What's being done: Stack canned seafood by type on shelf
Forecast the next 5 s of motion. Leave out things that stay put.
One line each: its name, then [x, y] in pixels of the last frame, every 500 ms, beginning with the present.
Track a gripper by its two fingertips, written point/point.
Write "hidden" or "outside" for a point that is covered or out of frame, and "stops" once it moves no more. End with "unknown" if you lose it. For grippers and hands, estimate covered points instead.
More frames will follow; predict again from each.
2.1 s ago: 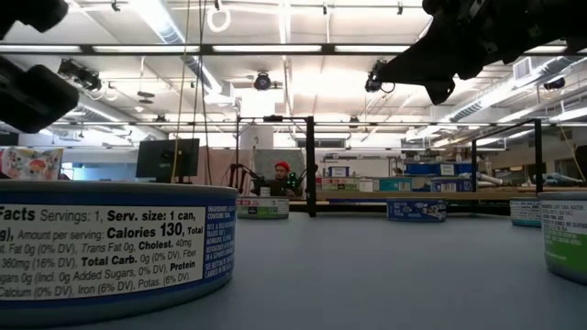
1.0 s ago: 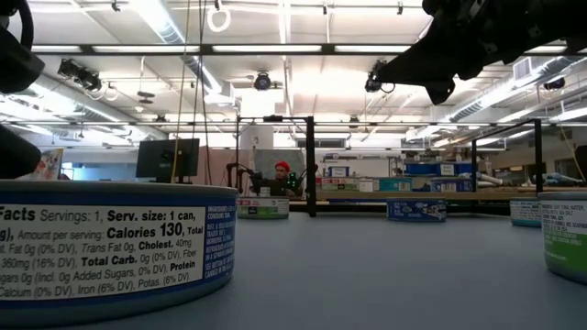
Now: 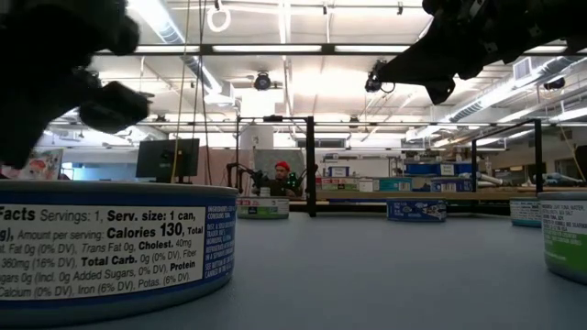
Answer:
teal tuna can: hidden hidden hidden hidden [223, 214] [241, 214] [263, 213] [264, 212] [264, 211] [263, 206] [261, 200]
robot's left gripper: [9, 163]/[9, 163] outside outside [128, 199]/[128, 199] [223, 202]/[223, 202] [272, 185]/[272, 185] [213, 150]/[205, 151] [227, 186]/[211, 193] [226, 203]/[221, 206] [219, 197]/[219, 197] [228, 180]/[228, 180]
robot's right gripper: [378, 76]/[377, 77] [378, 78]/[378, 79] [378, 78]/[378, 79] [378, 78]/[378, 79] [379, 80]/[379, 81] [380, 82]/[379, 83] [381, 84]/[380, 87] [381, 85]/[381, 88] [381, 85]/[380, 87] [380, 86]/[379, 90] [325, 129]/[327, 126]

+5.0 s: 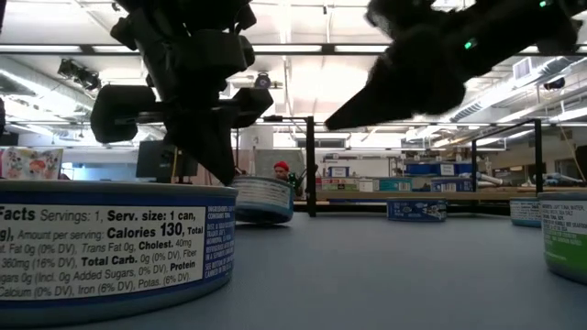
teal tuna can: [261, 200] [262, 197] [266, 195] [267, 191] [268, 189] [276, 170] [322, 120] [375, 99] [387, 137] [390, 157] [390, 160]
robot's left gripper: [228, 180]/[228, 180] [234, 175]/[234, 175] [250, 167]/[250, 167] [256, 164]/[255, 164] [271, 148]/[268, 149] [266, 81]/[257, 75] [256, 54]/[249, 45] [256, 46]/[250, 36] [258, 37]/[252, 27] stops
robot's right gripper: [325, 129]/[327, 126] [277, 186]/[284, 161] [273, 197]/[279, 170] [277, 200]/[278, 177] [277, 190]/[278, 177] [285, 184]/[285, 169] [333, 110]/[331, 98] [396, 95]/[394, 86] [393, 140]/[391, 131] [397, 162]/[395, 153] [395, 162]/[393, 153]

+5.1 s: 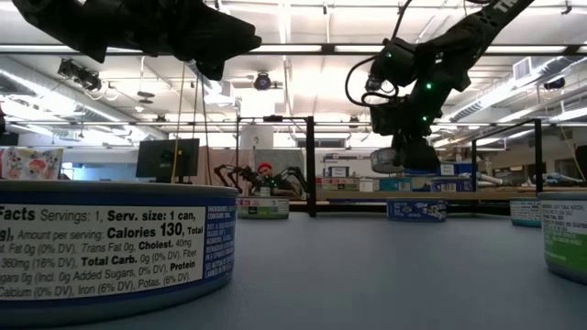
robot's left gripper: [259, 40]/[253, 30] [259, 40]/[254, 29] [259, 40]/[253, 30] [259, 40]/[253, 29] [259, 40]/[253, 30] [259, 43]/[253, 33] [256, 52]/[251, 42] [250, 68]/[250, 68] [228, 123]/[228, 123] [198, 162]/[198, 162] [177, 196]/[177, 196]
robot's right gripper: [395, 163]/[393, 154] [396, 164]/[394, 155] [397, 167]/[395, 157] [398, 169]/[394, 155] [400, 169]/[396, 154] [404, 171]/[401, 156] [388, 137]/[390, 134] [370, 119]/[370, 119] [382, 95]/[382, 95] [393, 81]/[393, 81] [393, 81]/[393, 81]

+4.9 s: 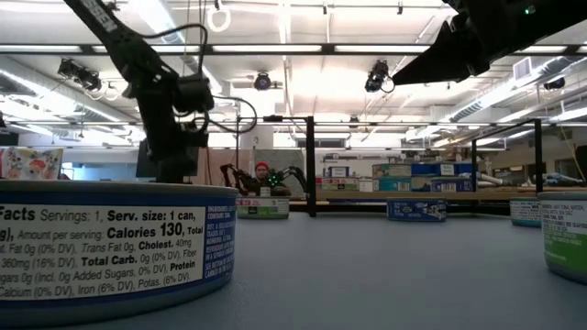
green tuna can: hidden hidden hidden hidden [226, 213] [243, 214] [243, 214] [244, 214] [246, 214] stops
robot's left gripper: [177, 192]/[177, 192] [190, 203]/[190, 203] [198, 207]/[197, 208] [196, 207]/[195, 207] [214, 196]/[214, 196] [247, 170]/[246, 170] [227, 180]/[227, 180] [209, 196]/[209, 196] [193, 163]/[190, 163] [202, 171]/[187, 179] [203, 196]/[189, 206]
robot's right gripper: [393, 81]/[393, 82] [393, 81]/[393, 81] [394, 81]/[394, 81] [397, 77]/[397, 77] [398, 77]/[398, 77] [398, 75]/[398, 75] [365, 99]/[365, 99] [291, 107]/[291, 108] [295, 125]/[295, 125] [299, 131]/[299, 131] [298, 129]/[297, 129]

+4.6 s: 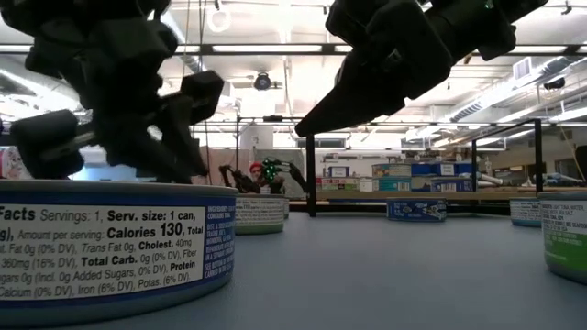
green tuna can: [247, 214] [250, 214] [254, 213] [256, 212] [257, 212] [257, 212] [266, 212] [268, 207] [270, 201] [271, 198] [272, 196]
robot's left gripper: [202, 174]/[188, 183] [205, 197]/[191, 207] [204, 197]/[203, 198] [225, 172]/[225, 172] [221, 170]/[218, 171] [239, 189]/[228, 196] [247, 204]/[246, 205] [245, 196]/[245, 196] [269, 176]/[269, 176] [271, 176]/[271, 176] [275, 173]/[275, 173]
robot's right gripper: [299, 130]/[298, 131] [298, 129]/[297, 130] [298, 129]/[297, 130] [297, 130]/[297, 130] [298, 144]/[299, 145] [296, 142]/[298, 143] [297, 144]/[299, 145] [304, 153]/[307, 149] [304, 187]/[303, 164] [273, 209]/[277, 177] [276, 210]/[279, 184]

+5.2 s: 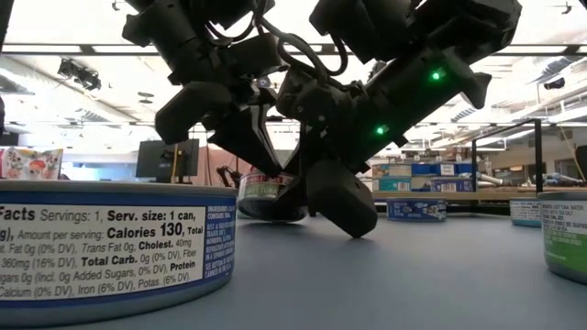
green tuna can: [272, 195] [272, 195] [272, 189] [268, 181] [264, 172] [286, 142] [324, 99] [352, 96] [346, 118] [343, 150] [343, 162]
robot's left gripper: [276, 172]/[276, 172] [278, 168]/[274, 171] [255, 154]/[244, 166] [260, 147]/[245, 164] [260, 148]/[250, 159] [281, 122]/[278, 130] [321, 74]/[322, 81] [354, 78]/[355, 88] [346, 106]/[348, 115] [348, 138]/[350, 148] [348, 143]/[350, 154]
robot's right gripper: [277, 206]/[279, 186] [278, 202]/[280, 185] [276, 186]/[279, 171] [269, 162]/[274, 152] [265, 157]/[271, 148] [303, 95]/[314, 87] [385, 56]/[389, 55] [427, 90]/[427, 89] [436, 98]/[436, 98] [434, 92]/[434, 92] [437, 98]/[437, 98]

